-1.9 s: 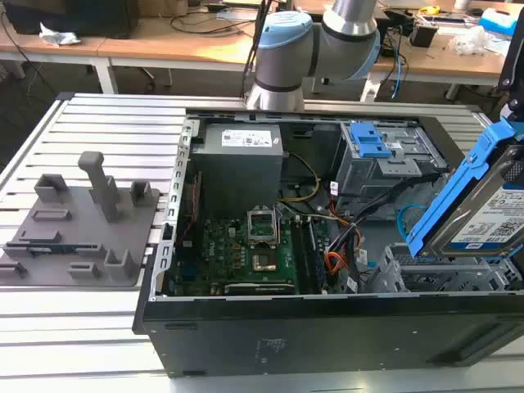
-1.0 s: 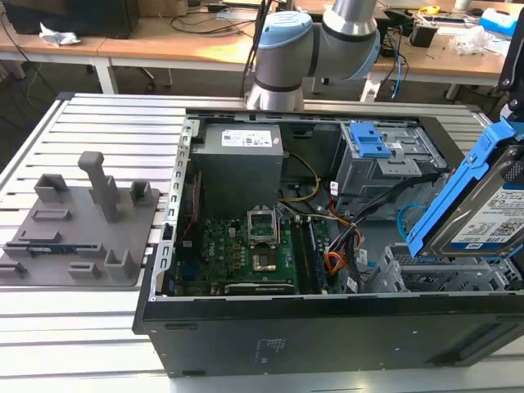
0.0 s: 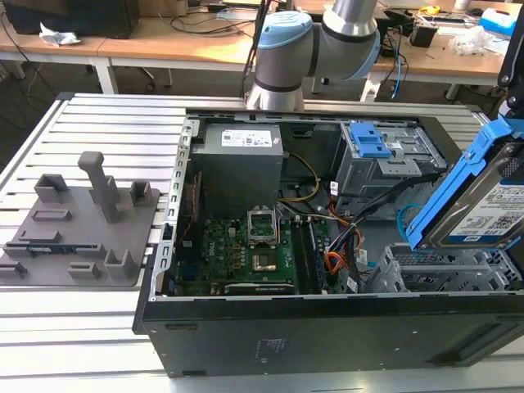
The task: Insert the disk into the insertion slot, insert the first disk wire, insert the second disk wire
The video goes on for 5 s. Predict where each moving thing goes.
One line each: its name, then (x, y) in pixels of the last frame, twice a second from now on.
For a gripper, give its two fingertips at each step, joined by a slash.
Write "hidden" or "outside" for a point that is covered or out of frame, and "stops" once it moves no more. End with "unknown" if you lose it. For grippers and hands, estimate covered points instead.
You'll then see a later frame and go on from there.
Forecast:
hard disk in blue caddy: (494, 189) (497, 190) (496, 192) (494, 192) (492, 191) (488, 192) (483, 192) (478, 195) (476, 197) stops
gripper: (494, 150)/(512, 173) (495, 149)/(513, 172) (497, 151)/(514, 175) (493, 153)/(511, 176) (491, 152)/(508, 175) (487, 152)/(503, 175) (482, 155)/(498, 177) (476, 155)/(491, 176) (474, 159)/(488, 180) (472, 162)/(487, 183) (472, 163)/(486, 184)

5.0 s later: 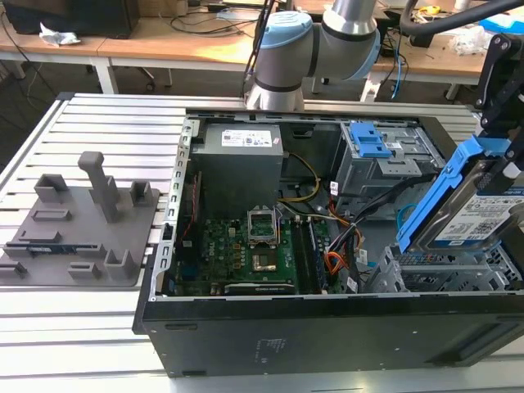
hard disk in blue caddy: (474, 201) (473, 203) (473, 206) (472, 208) (470, 211) (467, 213) (465, 217) (461, 223) (458, 228) (446, 245) (420, 279)
gripper: (472, 163)/(486, 184) (472, 165)/(486, 186) (472, 167)/(486, 188) (471, 171)/(485, 193) (469, 174)/(483, 196) (467, 176)/(481, 198) (464, 179)/(478, 201) (459, 185)/(472, 207) (454, 193)/(466, 215) (448, 201)/(460, 223) (445, 195)/(463, 230)

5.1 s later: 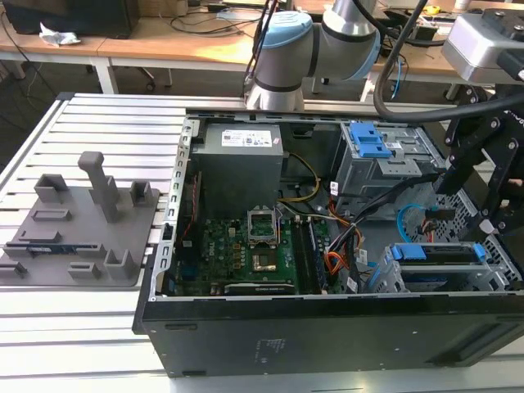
gripper: (444, 192)/(465, 232) (444, 191)/(466, 233) (444, 191)/(466, 233) (444, 191)/(466, 233) (444, 191)/(467, 233) (449, 192)/(471, 234) (449, 193)/(469, 234) (441, 180)/(459, 219) (441, 179)/(461, 214) (450, 191)/(474, 226) (452, 195)/(473, 229)

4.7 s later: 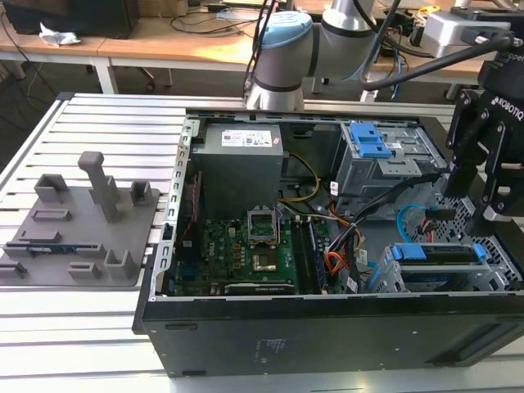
gripper: (452, 195)/(475, 229) (452, 196)/(473, 229) (449, 198)/(474, 231) (448, 198)/(473, 230) (450, 185)/(474, 214) (447, 176)/(471, 201) (444, 181)/(466, 206) (442, 183)/(464, 206) (444, 186)/(467, 207) (443, 188)/(466, 207) (441, 192)/(464, 210)

